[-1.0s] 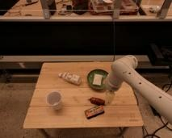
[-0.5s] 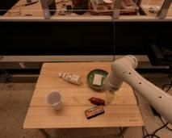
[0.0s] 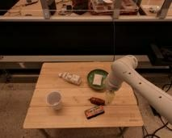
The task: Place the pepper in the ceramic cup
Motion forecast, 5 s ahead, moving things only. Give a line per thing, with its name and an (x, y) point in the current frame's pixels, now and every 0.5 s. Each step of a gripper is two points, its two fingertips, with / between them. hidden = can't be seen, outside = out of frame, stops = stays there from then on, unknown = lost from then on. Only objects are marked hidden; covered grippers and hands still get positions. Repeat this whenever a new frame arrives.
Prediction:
dark red pepper: (97, 101) (97, 101) (97, 101) (97, 101) (97, 101) (97, 101) (97, 101) (97, 101) (97, 101) (97, 102) (92, 98)
robot's right gripper: (105, 85)/(108, 103) (105, 85)/(108, 103) (105, 85)/(108, 103) (105, 85)/(108, 103) (104, 86)/(106, 104) (97, 90)/(97, 108) (97, 95)/(96, 107) (97, 95)/(95, 107) (97, 94)/(95, 106) (95, 97)/(94, 105) (94, 100)/(94, 101)

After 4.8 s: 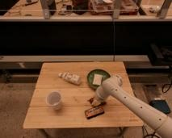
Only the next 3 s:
dark red pepper: (97, 102) (84, 91) (72, 91) (60, 92) (48, 93) stops
robot's right gripper: (95, 99)/(94, 103) (87, 95)/(87, 97) (67, 81)/(67, 83) (50, 87)/(50, 89) (46, 97)/(47, 99) (44, 93)/(48, 105) (46, 89)/(51, 105)

